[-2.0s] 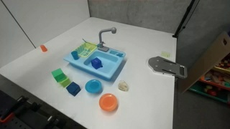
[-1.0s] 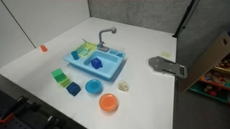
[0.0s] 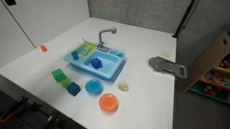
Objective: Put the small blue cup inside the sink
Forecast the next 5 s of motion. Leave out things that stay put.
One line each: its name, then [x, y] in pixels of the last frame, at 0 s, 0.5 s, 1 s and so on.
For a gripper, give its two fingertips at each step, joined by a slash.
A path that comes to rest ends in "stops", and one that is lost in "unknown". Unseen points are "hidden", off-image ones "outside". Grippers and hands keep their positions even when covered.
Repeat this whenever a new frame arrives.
gripper: [12, 6]/outside [38, 18]/[24, 10] [48, 28]/[36, 20] [49, 29]/[37, 20] [59, 28]/[48, 20] [67, 30]/[57, 23] [72, 40]/[63, 34] [72, 47]/[65, 41] [74, 50]/[68, 43] [77, 50]/[72, 43] [76, 52]/[70, 46]

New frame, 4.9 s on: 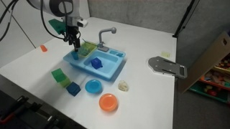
small blue cup: [75, 55] [75, 55] [75, 55] [75, 55] [75, 55] [75, 55] [75, 55] [79, 54] [86, 56] [90, 61] [92, 63]
gripper: [76, 52]/[71, 45] [76, 53]/[70, 46] [77, 53]/[72, 47] [78, 54]/[73, 48] [75, 57]/[71, 51] [76, 60]/[73, 54] [76, 58]/[75, 56] [80, 58]/[80, 57] [86, 60]/[86, 59] [89, 63]/[89, 63] [91, 66]/[91, 65]

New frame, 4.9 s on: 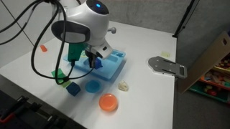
small blue cup: [92, 64] [91, 61] [90, 57] [90, 56] [96, 56] [99, 50] [97, 48] [96, 51] [96, 54] stops
gripper: [91, 66]/[91, 65] [92, 64]/[92, 64] [90, 60]/[90, 59] [90, 61]/[90, 60] [98, 60]/[99, 59] [100, 53]/[100, 53] [97, 51]/[97, 50] [96, 53]/[96, 52] [96, 56]/[96, 56] stops

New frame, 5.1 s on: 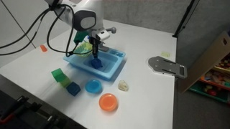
small blue cup: [96, 55] [96, 55] [96, 56] [97, 56] [100, 56] [101, 58] stops
gripper: [95, 58]/[96, 57] [95, 59]/[95, 58] [95, 60]/[96, 58] [94, 63]/[96, 56] [96, 63]/[99, 53] [93, 61]/[98, 50] [91, 61]/[93, 48] [89, 49]/[86, 37] [78, 32]/[70, 25] [69, 18]/[55, 16] [59, 11]/[39, 11]

